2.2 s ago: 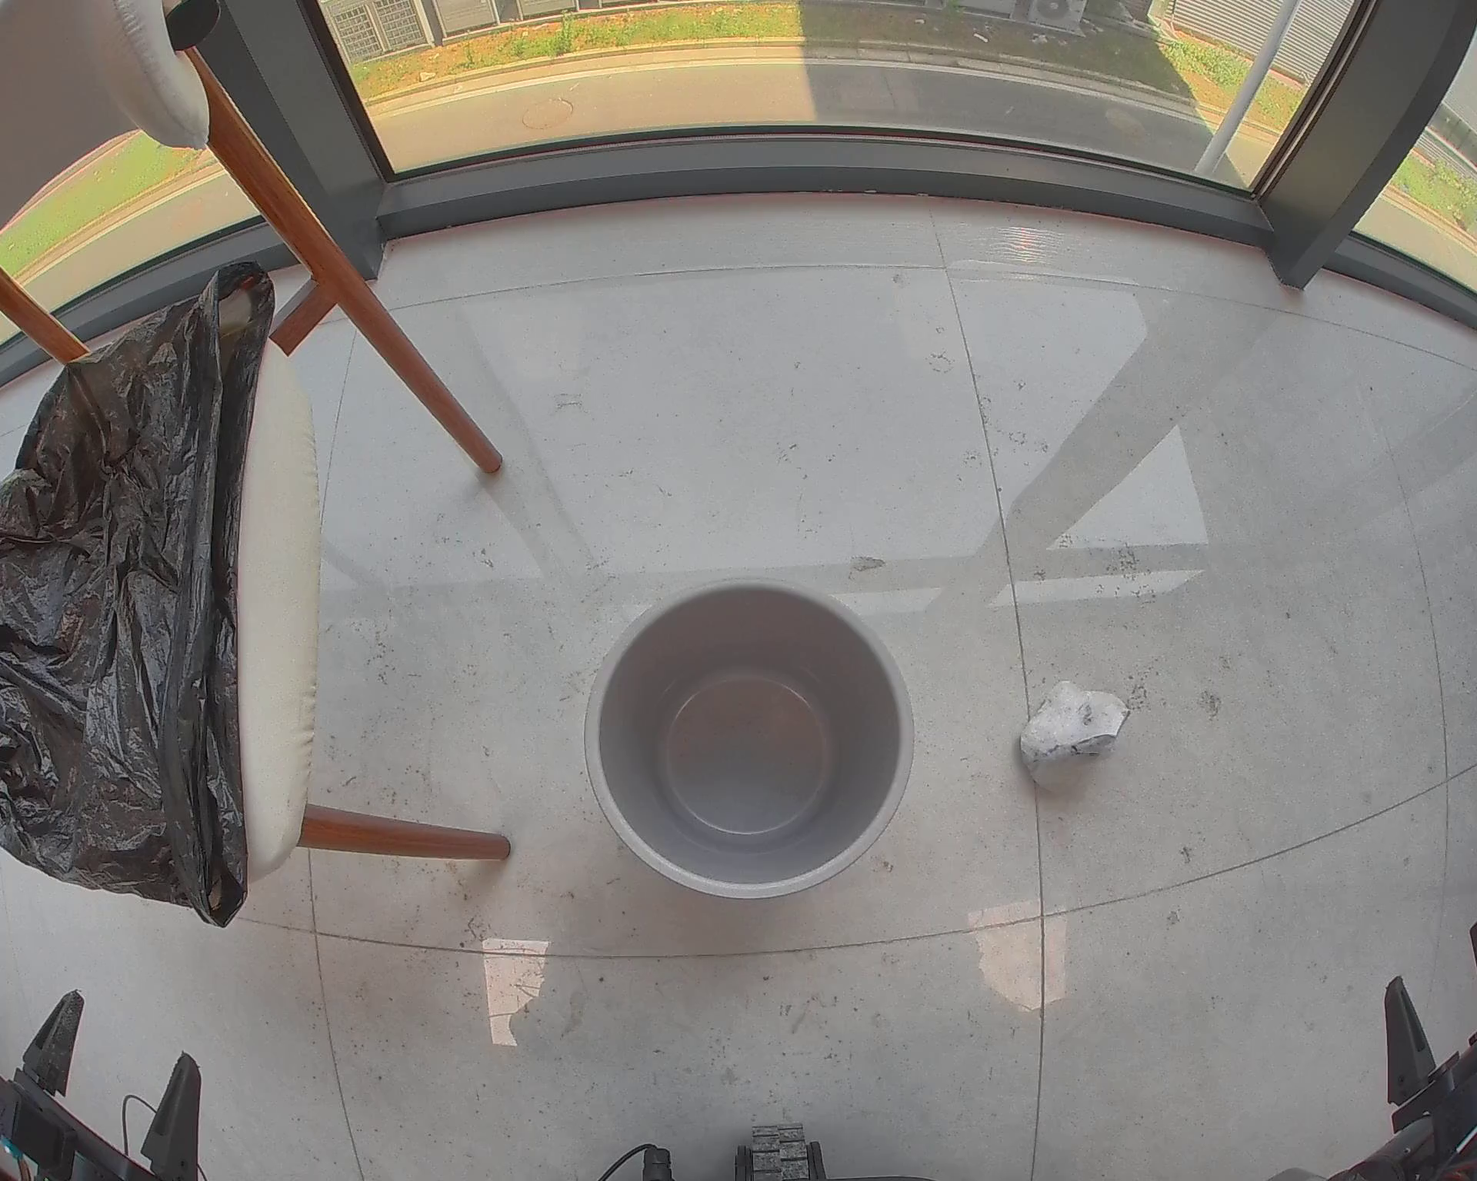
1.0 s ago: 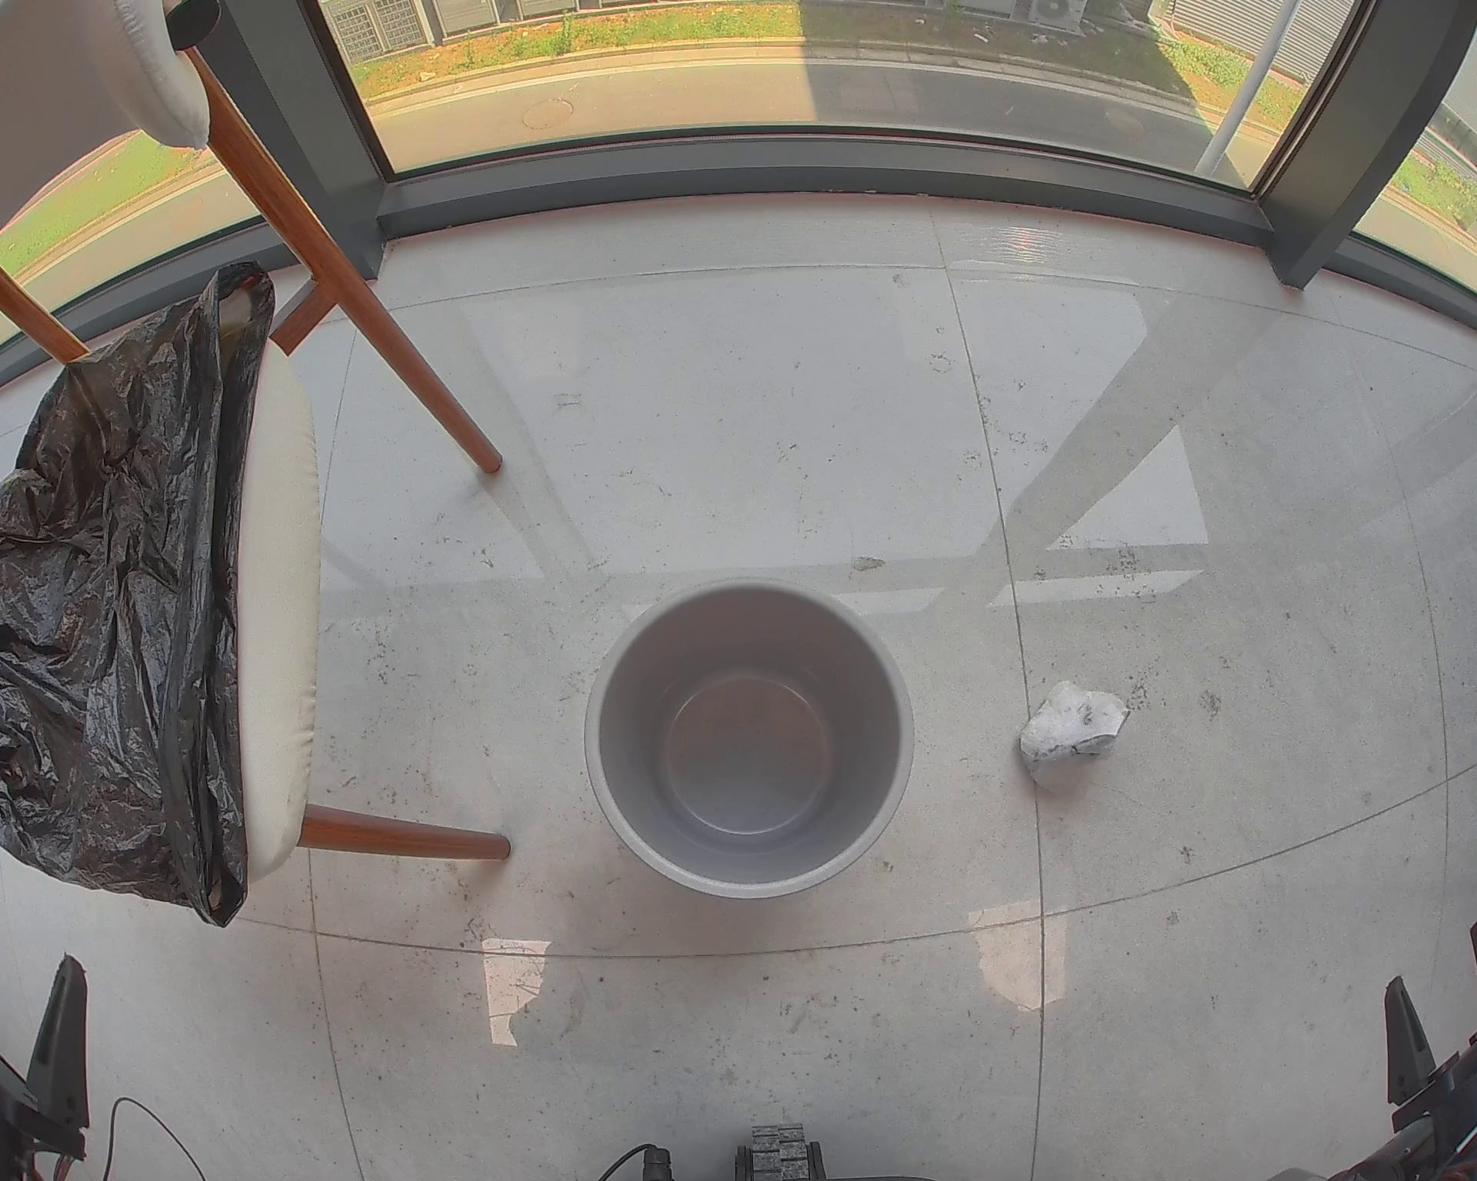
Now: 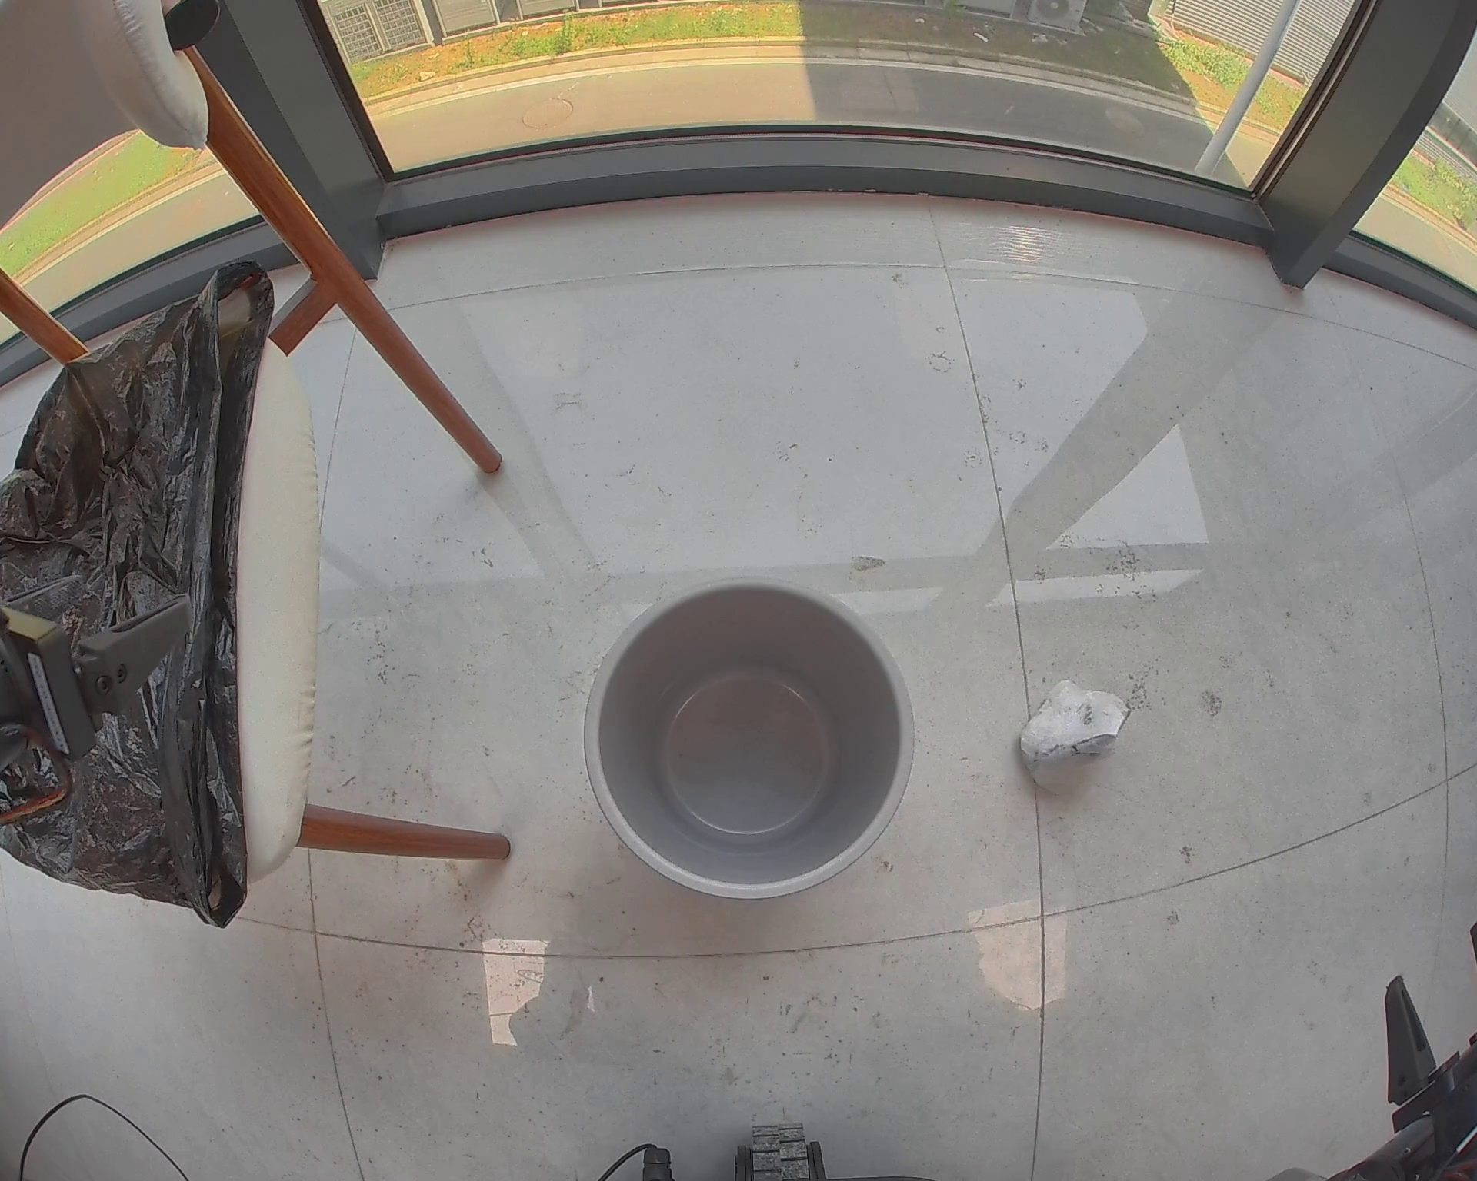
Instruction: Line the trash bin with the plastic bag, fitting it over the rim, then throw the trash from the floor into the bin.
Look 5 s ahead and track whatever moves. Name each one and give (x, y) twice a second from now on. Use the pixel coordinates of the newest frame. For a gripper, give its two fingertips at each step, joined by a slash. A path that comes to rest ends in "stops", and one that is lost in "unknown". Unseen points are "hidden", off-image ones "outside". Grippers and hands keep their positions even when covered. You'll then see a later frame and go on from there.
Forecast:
black plastic bag: (125, 614) (125, 614) (125, 614) (125, 616) (131, 622) (137, 629) (124, 652) (110, 681) (125, 623) (166, 528) (259, 531)
robot's left gripper: (77, 588)/(181, 606) (130, 554)/(238, 554) (155, 512)/(264, 506) (208, 521)/(217, 520) (212, 513)/(221, 510) (218, 485)/(224, 479) (208, 458)/(209, 448) (140, 508)/(137, 494) (76, 571)/(61, 556) (116, 215)/(97, 194) (262, 13)/outside

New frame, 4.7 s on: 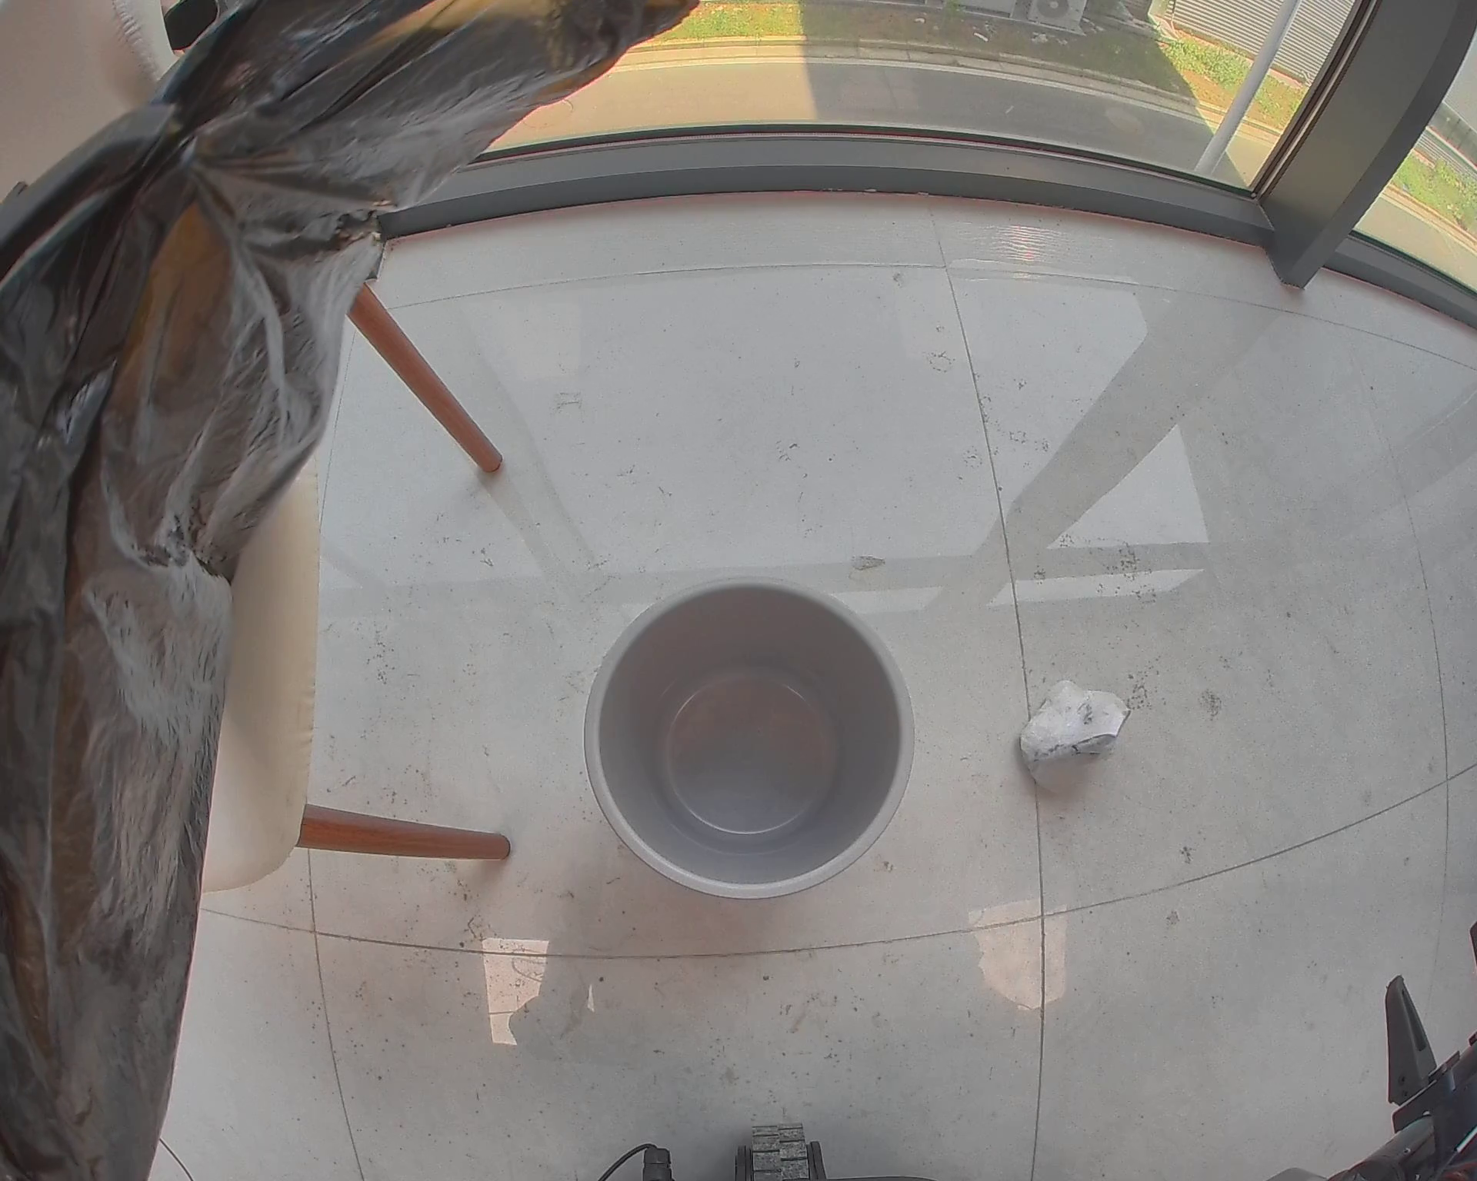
black plastic bag: (185, 496) (308, 554) (524, 639) (712, 692) (797, 727) (793, 763) (746, 757) (752, 741) (757, 710) (740, 678) (724, 670)
robot's left gripper: (188, 110)/(168, 85) (386, 96)/(359, 58) (680, 276)/(657, 240) (870, 371)/(863, 351) (882, 474)/(879, 460) (879, 543)/(878, 531) (781, 507)/(779, 496) (766, 527)/(766, 518) (757, 534)/(761, 527) (746, 509)/(753, 505) (766, 535)/(775, 533)

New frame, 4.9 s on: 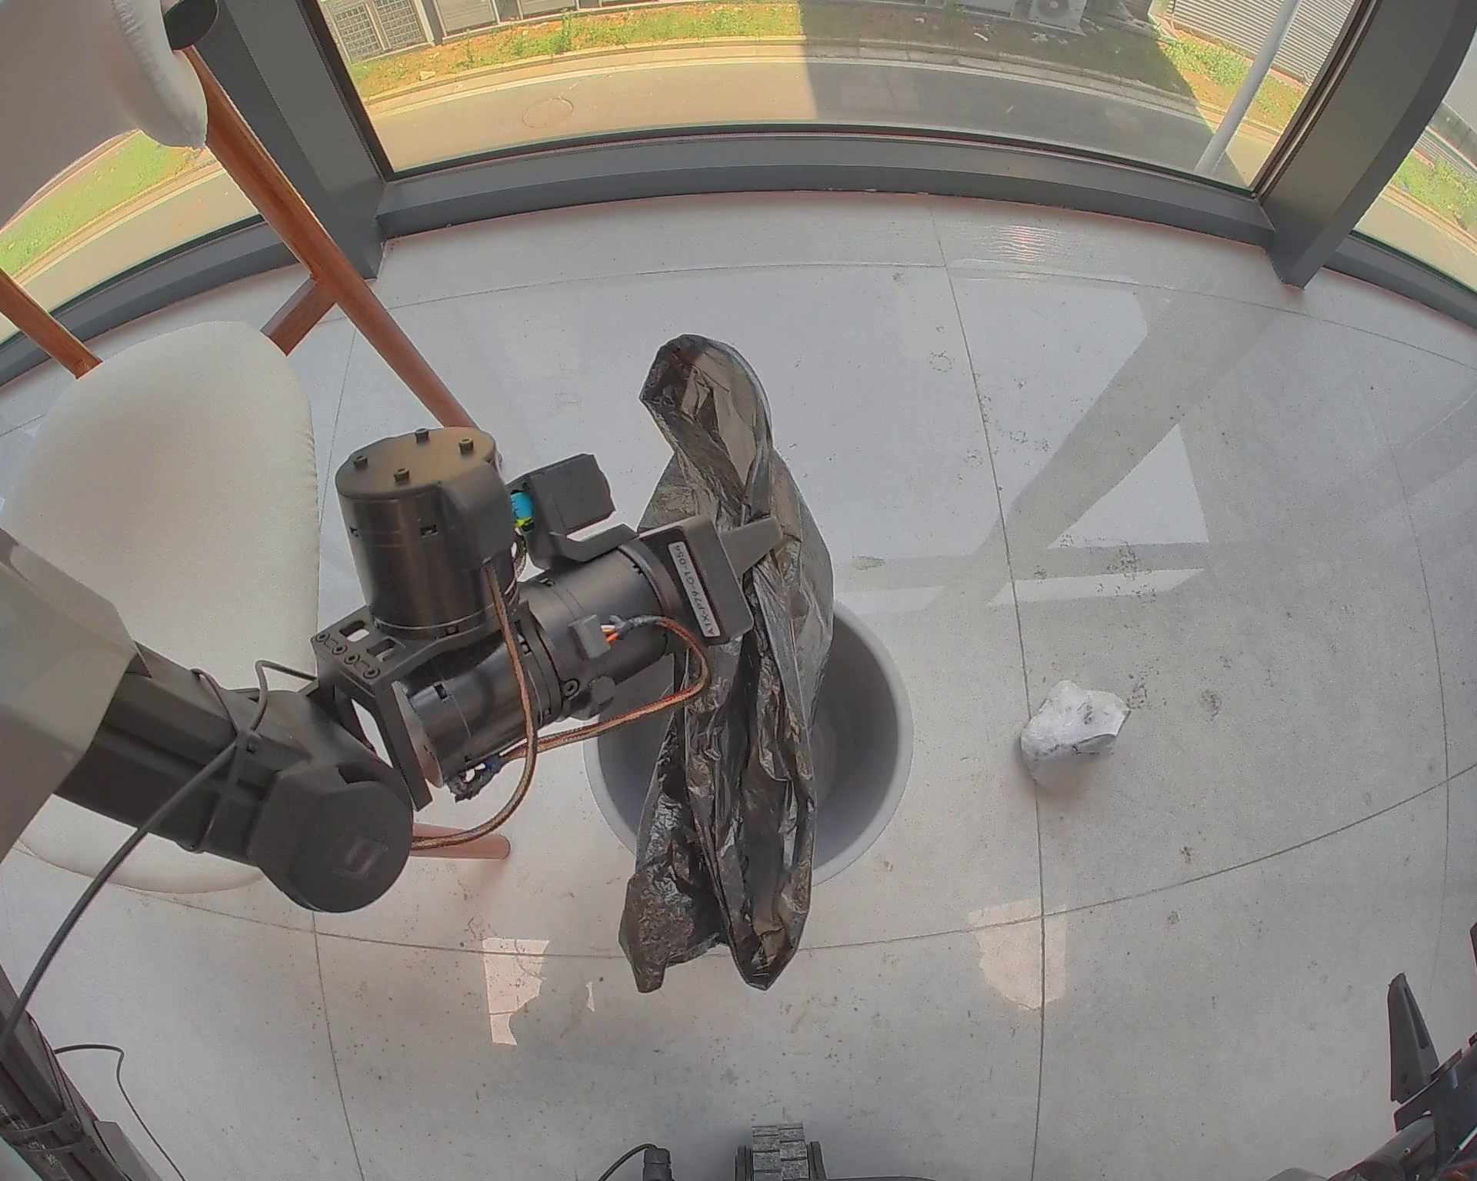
black plastic bag: (729, 669) (704, 674) (707, 689) (710, 704) (714, 719) (718, 733) (722, 740) (725, 744) (724, 746) (730, 739) (759, 709)
robot's left gripper: (757, 527)/(767, 524) (784, 535)/(794, 536) (811, 567)/(822, 571) (813, 633)/(823, 638) (811, 670)/(820, 677) (798, 723)/(806, 731) (804, 737)/(812, 746) (799, 749)/(807, 758) (792, 746)/(801, 754) (790, 748)/(799, 756) (745, 697)/(868, 800)
robot's right gripper: (1397, 983)/(1473, 934) (1398, 981)/(1474, 934) (1396, 983)/(1475, 932) (1432, 928)/outside (1364, 812)/(1391, 776) (1108, 735)/(1167, 747) (934, 676)/(1035, 705) (869, 625)/(979, 660) (897, 642)/(912, 646) (888, 652)/(893, 653) (917, 589)/(922, 591)

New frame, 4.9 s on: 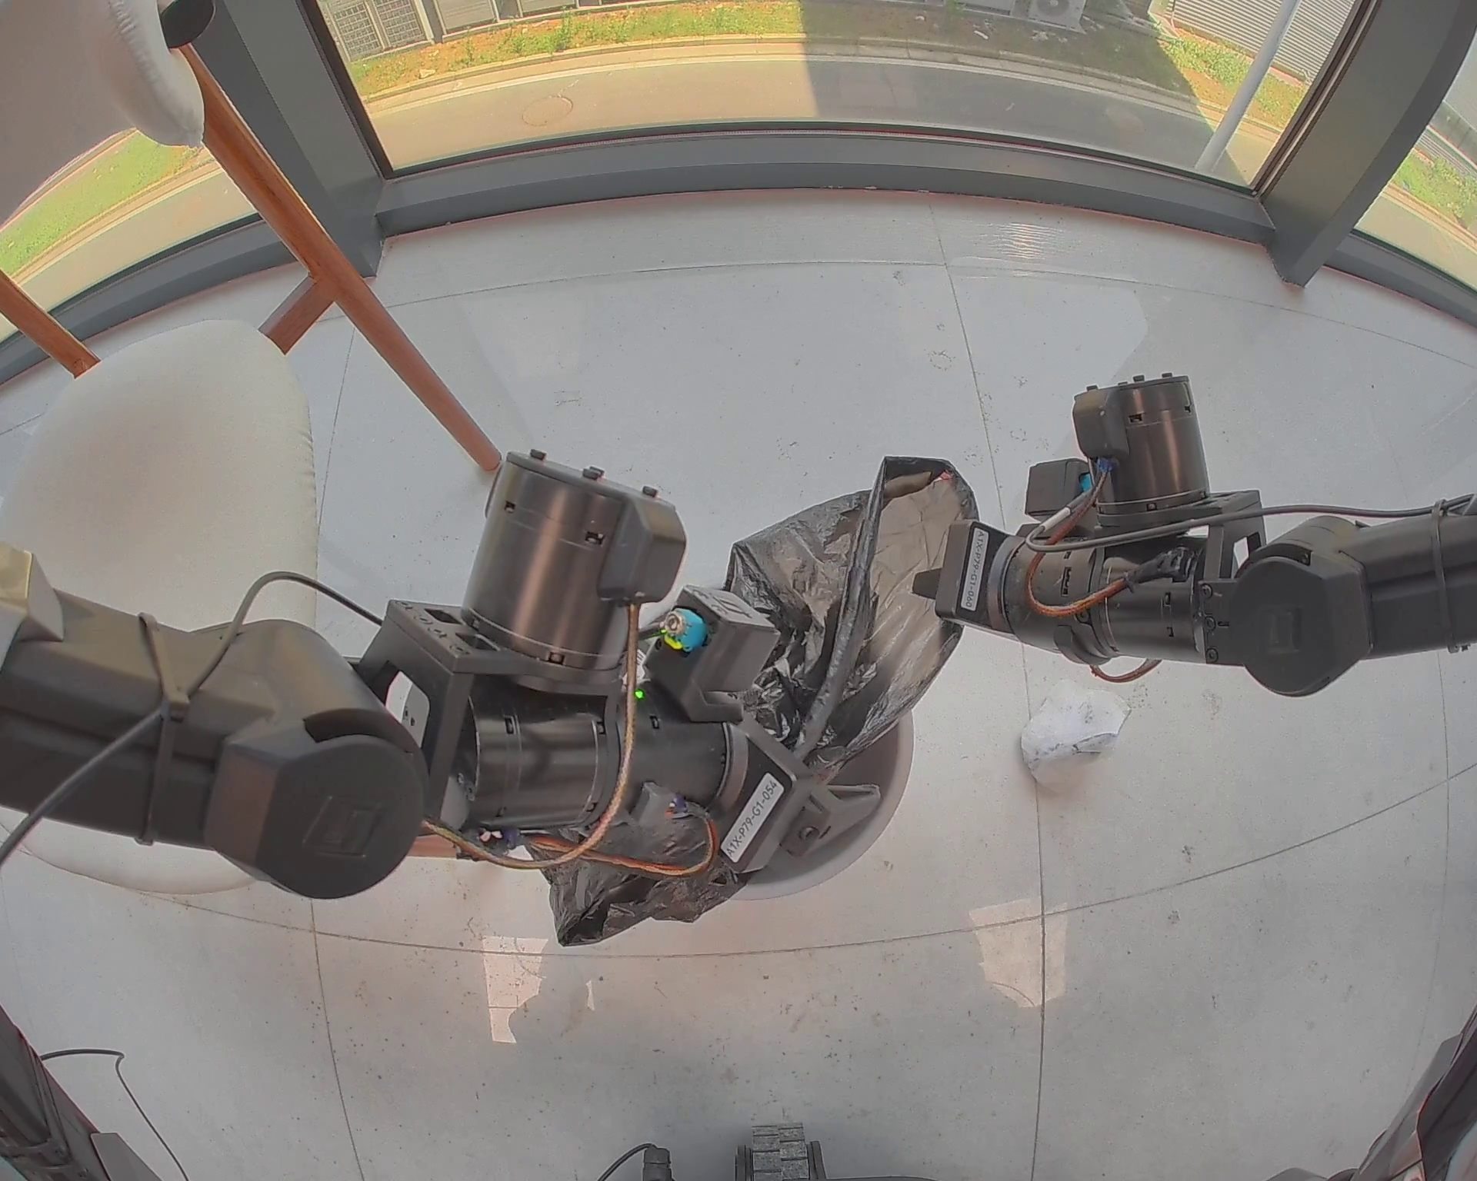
black plastic bag: (759, 708) (756, 712) (758, 721) (767, 736) (776, 751) stops
robot's left gripper: (749, 695)/(862, 791) (745, 696)/(865, 792) (787, 746)/(792, 751) (784, 729)/(790, 732) (779, 669)/(786, 671) (700, 716)/(814, 785) (695, 738)/(831, 826) (682, 800)/(812, 896) (678, 771)/(803, 852) (659, 726)/(782, 794) (704, 738)/(709, 741)
robot's right gripper: (917, 592)/(922, 594) (903, 593)/(908, 595) (912, 616)/(917, 617) (965, 718)/(970, 718) (969, 733)/(974, 733) (969, 735)/(973, 734) (968, 735)/(972, 735) (962, 737)/(967, 736) stops

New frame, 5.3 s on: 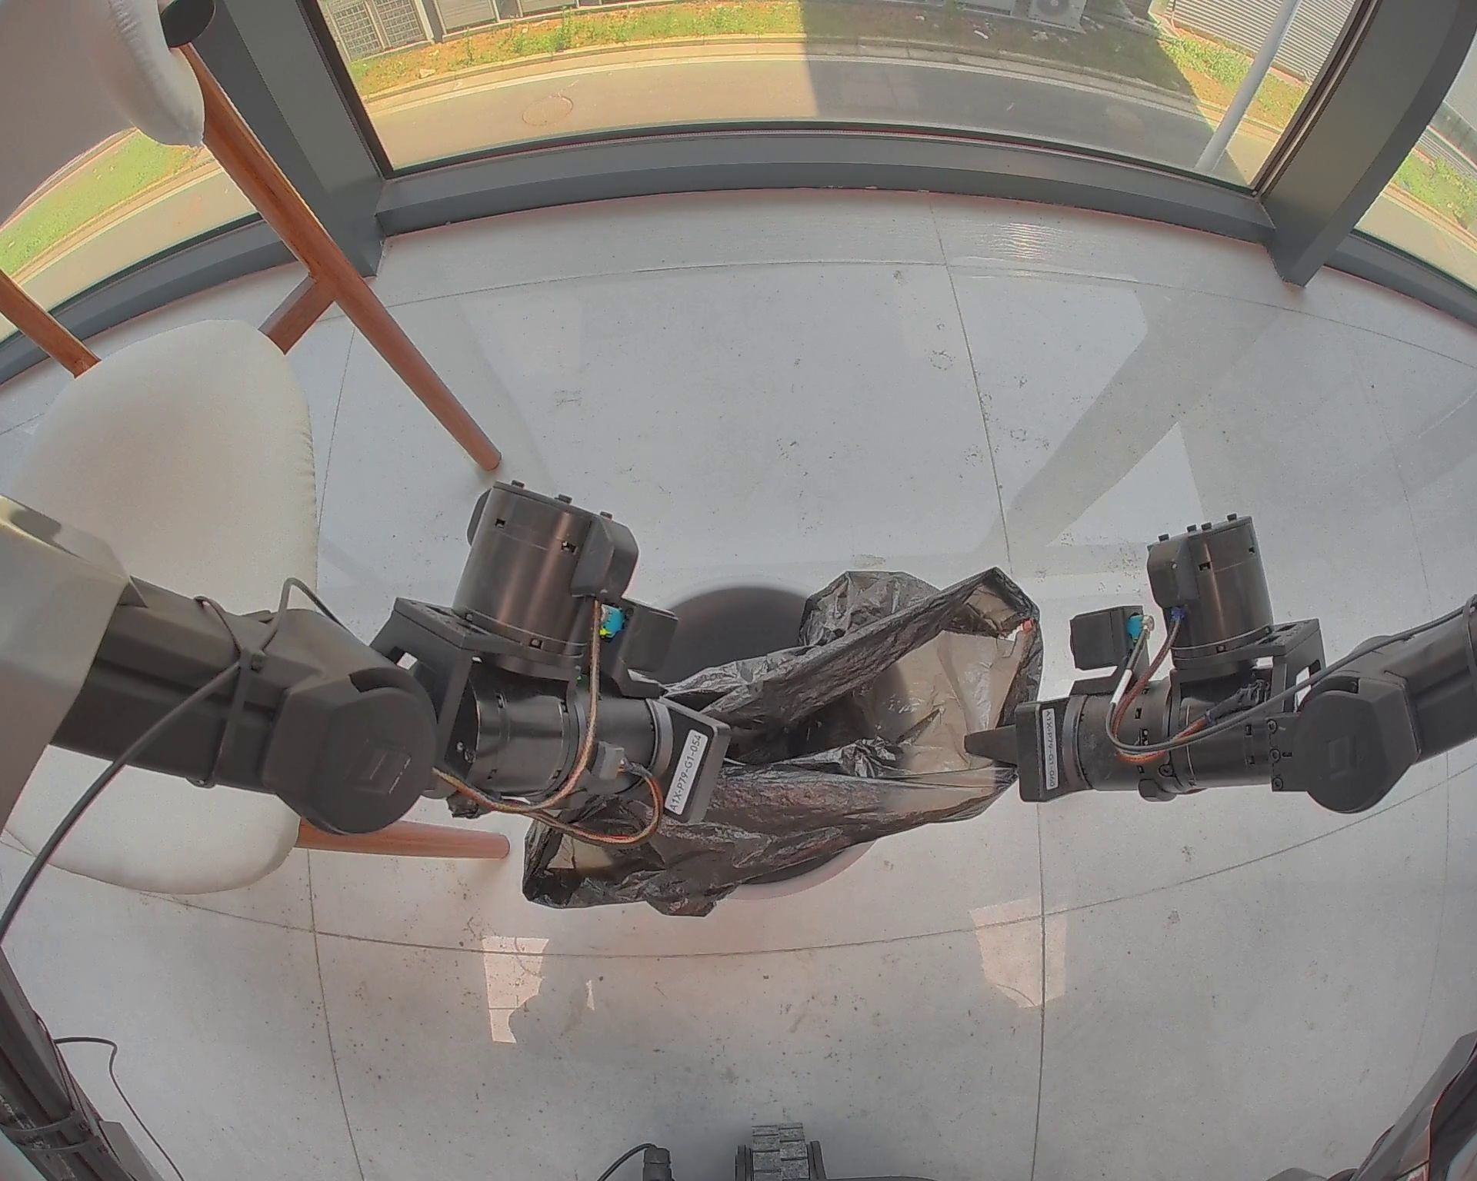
black plastic bag: (778, 750) (750, 750) (752, 780) (738, 774) (737, 746) (728, 718) (720, 697) (728, 710) stops
robot's left gripper: (702, 735)/(708, 737) (712, 676)/(720, 677) (747, 723)/(755, 724) (766, 714)/(774, 714) (715, 620)/(722, 620) (645, 544)/(651, 543) (620, 493)/(626, 492) (561, 540)/(681, 537) (506, 683)/(629, 701) (548, 738)/(673, 769) (623, 730)/(628, 731)
robot's right gripper: (970, 750)/(975, 749) (965, 761)/(969, 760) (971, 800)/(998, 793) (951, 823)/(1040, 797) (892, 832)/(987, 799) (896, 829)/(991, 797) (920, 810)/(1014, 784) (929, 817)/(1023, 791) stops

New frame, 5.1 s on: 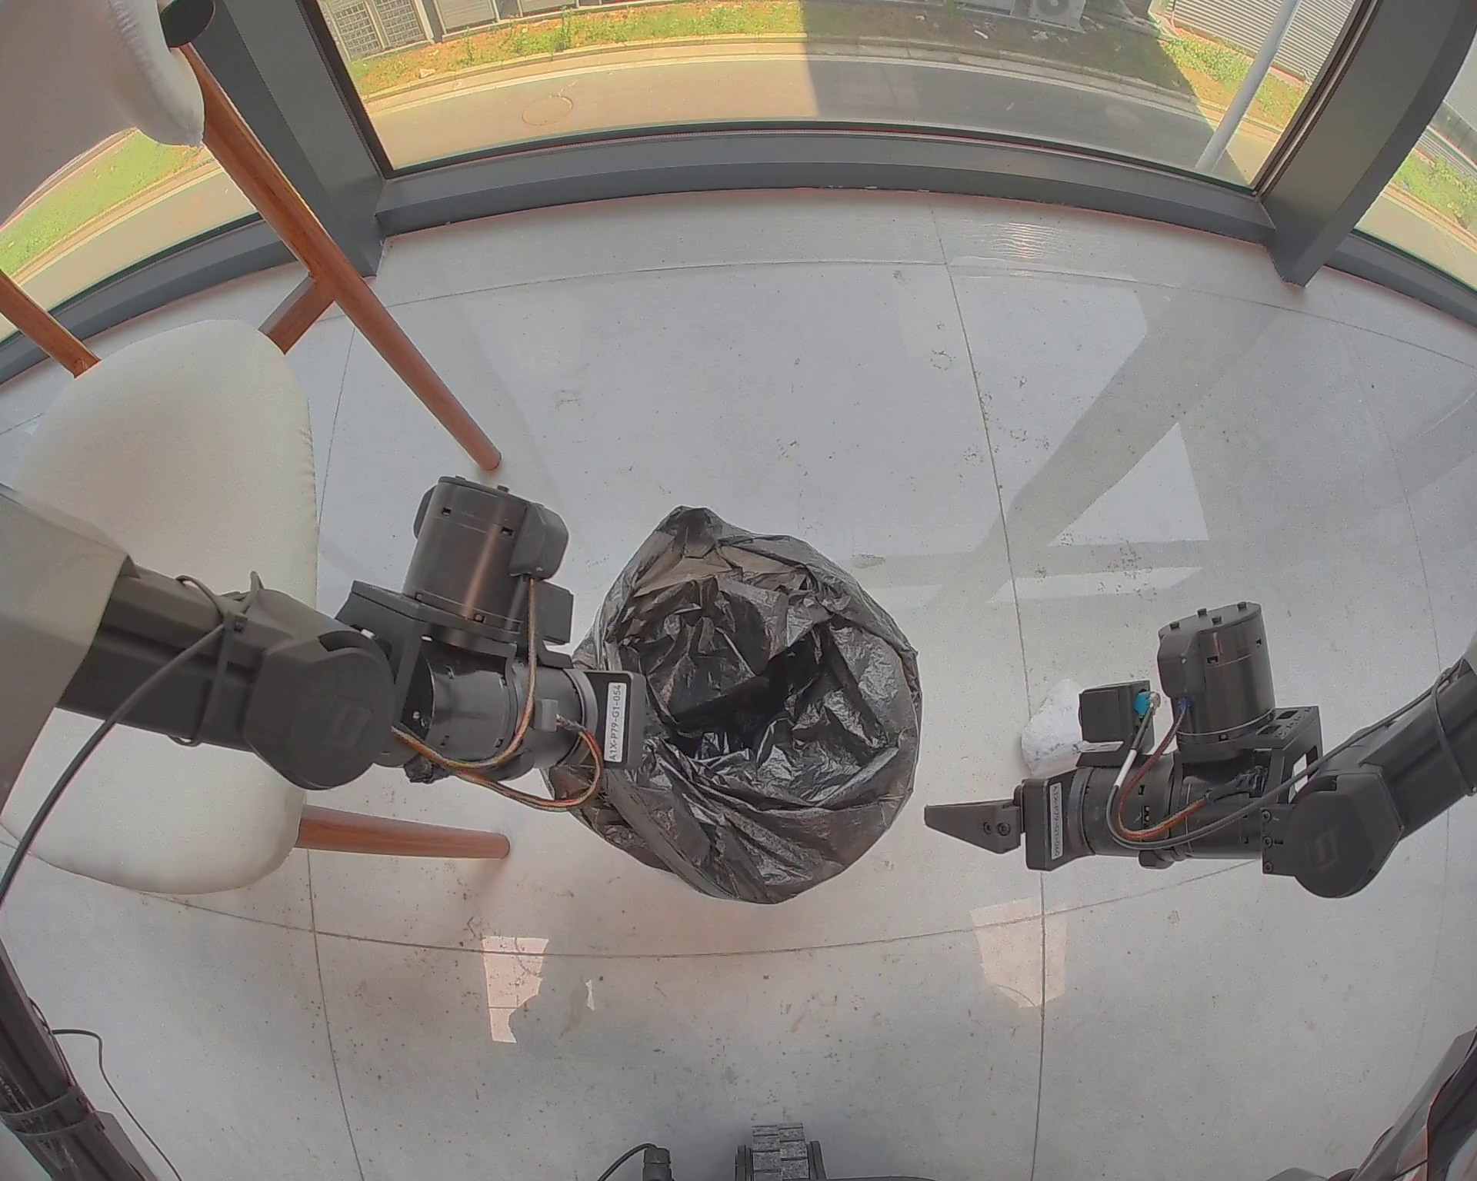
crumpled white paper: (1073, 724) (1073, 724) (1073, 724) (1073, 724) (1073, 724) (1073, 724) (1073, 724) (1073, 724) (1068, 752) (1085, 671) (917, 673)
robot's left gripper: (618, 721)/(624, 722) (515, 756)/(520, 756) (475, 771)/(573, 775) (457, 804)/(568, 817) (470, 739)/(588, 750) (543, 692)/(674, 725) (559, 655)/(699, 714) (550, 590)/(700, 654) (533, 573)/(686, 645) (529, 580)/(680, 654) (500, 549)/(649, 614)
robot's right gripper: (931, 821)/(1024, 793) (932, 820)/(1025, 793) (940, 821)/(1032, 795) (945, 822)/(1037, 796) (986, 815)/(1074, 795) (1083, 752)/(1164, 752) (1104, 729)/(1177, 765) (1080, 699)/(1141, 758) (1079, 741)/(1104, 766) (1106, 660)/(1113, 668) (941, 633)/(952, 641)

